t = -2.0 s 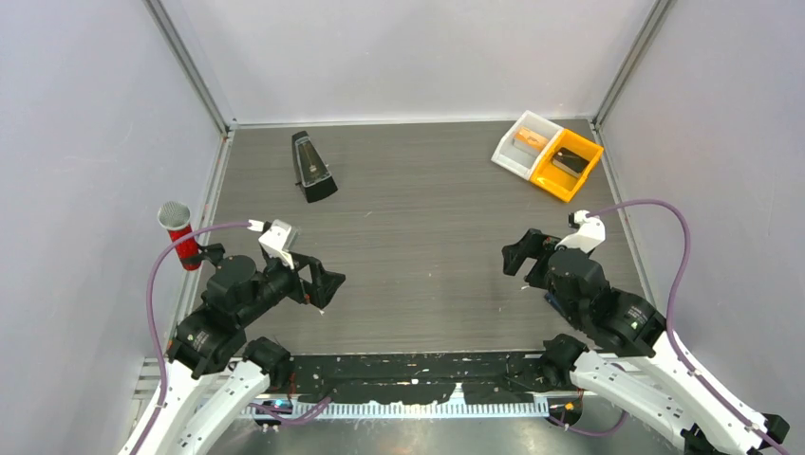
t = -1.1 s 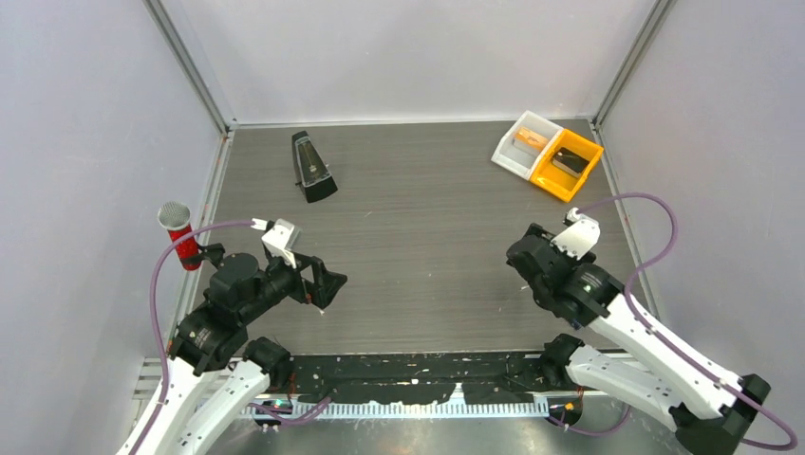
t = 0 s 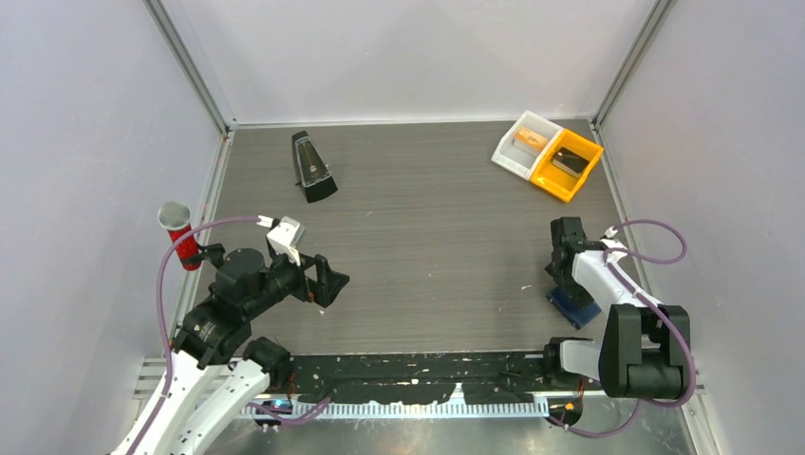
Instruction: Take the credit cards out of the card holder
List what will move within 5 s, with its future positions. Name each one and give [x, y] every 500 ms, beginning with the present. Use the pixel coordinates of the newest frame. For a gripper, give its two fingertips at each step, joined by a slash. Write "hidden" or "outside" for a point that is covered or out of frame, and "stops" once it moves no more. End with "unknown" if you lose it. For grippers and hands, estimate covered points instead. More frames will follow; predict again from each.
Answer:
blue card holder: [574, 307] [562, 292] [507, 271] [453, 288] [445, 299] [445, 299] [441, 298] [435, 296] [429, 299] stops
robot's left gripper: [317, 260]/[349, 275] [316, 260]/[348, 274] [312, 258]/[345, 272] [310, 257]/[343, 272] [327, 267]/[355, 277] [342, 283]/[368, 288] [344, 286]/[368, 290] [355, 291]/[378, 295] [370, 296]/[393, 300] [362, 290]/[387, 293] [351, 290]/[376, 294]
robot's right gripper: [563, 281]/[584, 304] [555, 273]/[575, 291] [494, 253]/[514, 262] [428, 284]/[451, 280] [432, 289]/[452, 284] [437, 291]/[454, 287] [440, 289]/[441, 289] [435, 285]/[437, 285] [431, 288]/[433, 288] [424, 289]/[443, 281] [430, 288]/[451, 268]

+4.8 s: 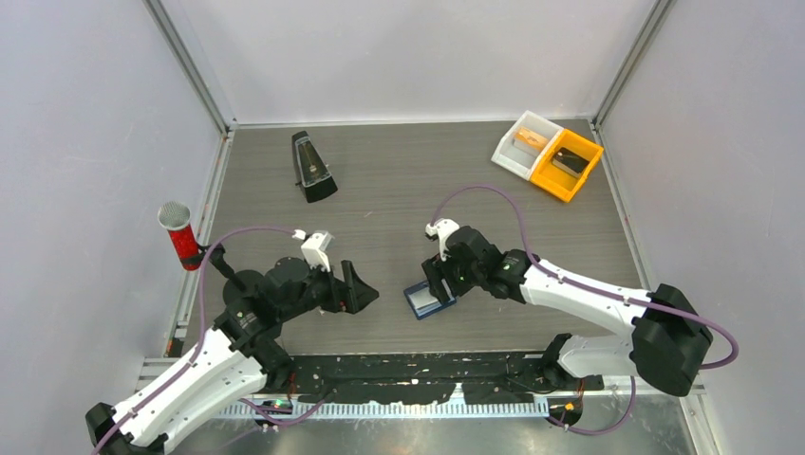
blue card holder: [429, 297] [416, 291] [409, 285] [405, 277] [412, 261] [410, 270] [409, 276] [409, 281] [408, 286] [409, 289] [410, 293]
robot's left gripper: [352, 288]/[377, 292] [348, 291]/[374, 296] [346, 295]/[371, 301] [352, 299]/[375, 303] [367, 291]/[386, 294] [381, 281]/[397, 288] [384, 278]/[389, 288] [387, 282]/[388, 283] [384, 286]/[384, 286] stops
robot's right gripper: [432, 292]/[453, 276] [424, 286]/[443, 265] [431, 280]/[434, 278] [427, 291]/[430, 290] [430, 285]/[432, 283] [432, 295]/[433, 293] [434, 299]/[434, 297] [431, 297]/[432, 295] [437, 291]/[449, 282] [422, 290]/[431, 286] [393, 299]/[404, 296]

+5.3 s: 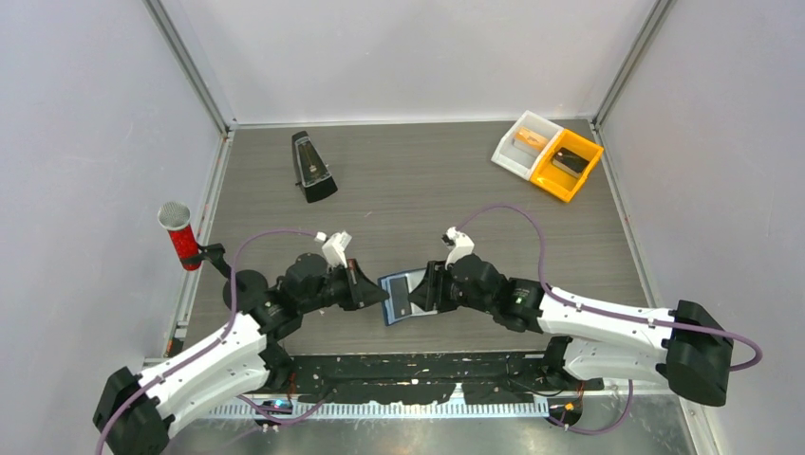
blue card holder: [411, 295] [420, 312] [422, 315] [418, 317] stops
black credit card: [400, 297] [407, 313] stops
robot's left gripper: [386, 294]/[387, 294] [396, 306]/[397, 306] [394, 309]/[401, 308] [389, 300]/[400, 298] [396, 311]/[399, 311] [391, 321]/[392, 321] [395, 321]/[396, 321] stops
robot's right gripper: [409, 297]/[423, 295] [431, 311]/[441, 310] [428, 314]/[436, 314] [428, 316]/[435, 316] [424, 318]/[430, 318] [422, 321]/[428, 321] [418, 323]/[424, 323] [419, 322]/[423, 322] stops

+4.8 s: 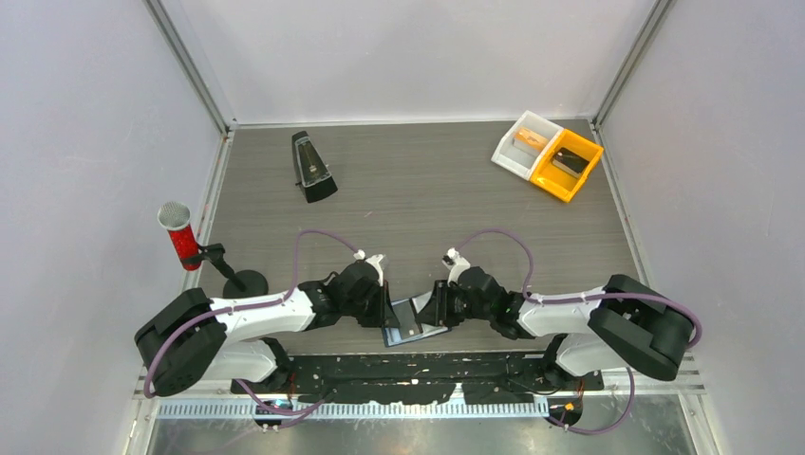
black credit card: [406, 318] [406, 317] [419, 306] [428, 297] [426, 289] [424, 295] [419, 304] [417, 322] [414, 331] stops
robot's left gripper: [397, 323]/[398, 323] [397, 323]/[398, 323] [396, 323]/[398, 323] [394, 307]/[406, 307] [404, 300]/[416, 301] [416, 297]/[421, 298] [414, 305]/[415, 305] [410, 323]/[410, 323] [410, 331]/[410, 331] stops
robot's right gripper: [416, 318]/[421, 318] [414, 314]/[415, 314] [429, 302]/[429, 302] [437, 298]/[437, 298] [437, 292]/[437, 292] [435, 296]/[435, 296] [436, 300]/[439, 295] [433, 299]/[437, 290] [427, 314]/[429, 303] [423, 315]/[425, 306] [421, 318]/[422, 310]

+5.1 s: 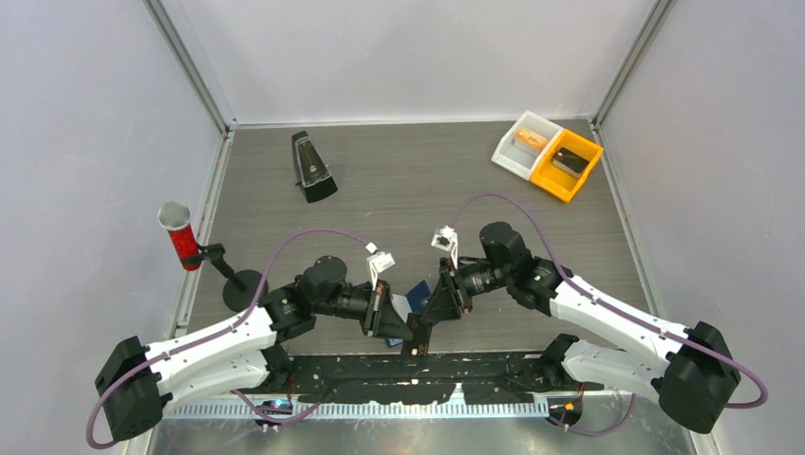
black credit card: [415, 336] [417, 329] [442, 276] [473, 213] [539, 167] [561, 157] [569, 156] stops
robot's left gripper: [412, 335]/[412, 335] [409, 328]/[414, 332] [381, 293]/[406, 310] [340, 286]/[373, 305] [319, 278]/[352, 300] stops
robot's right gripper: [422, 320]/[422, 314] [423, 315]/[423, 315] [437, 275]/[437, 274] [483, 210]/[484, 210] [558, 161]/[559, 161] [574, 150]/[575, 151] stops

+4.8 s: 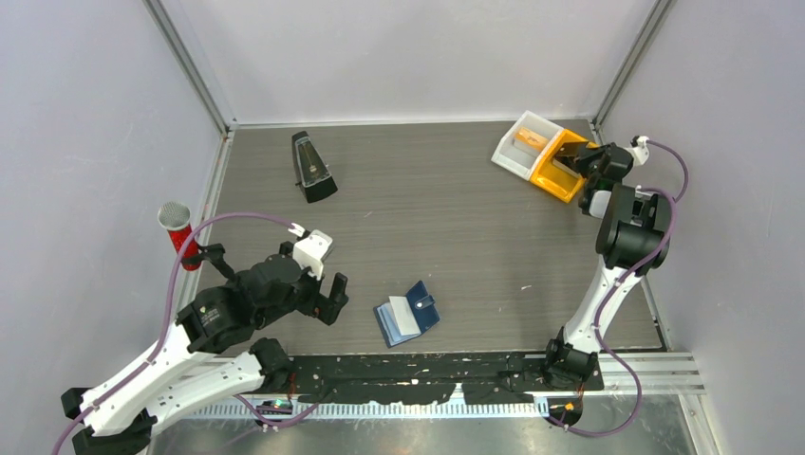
robot's left gripper: [313, 275]/[348, 297] [313, 275]/[347, 297] [314, 276]/[348, 298] [313, 276]/[347, 298] [310, 274]/[345, 295] [307, 273]/[343, 293] [300, 270]/[337, 289] [298, 269]/[336, 288] [297, 269]/[335, 288] [298, 270]/[336, 288] [310, 277]/[346, 295]
robot's right gripper: [581, 150]/[582, 150] [580, 144]/[584, 150] [583, 150]/[589, 159] [589, 141]/[596, 151] [548, 156]/[554, 165] [470, 218]/[480, 222] [432, 287]/[445, 282] [390, 322]/[413, 308] stops

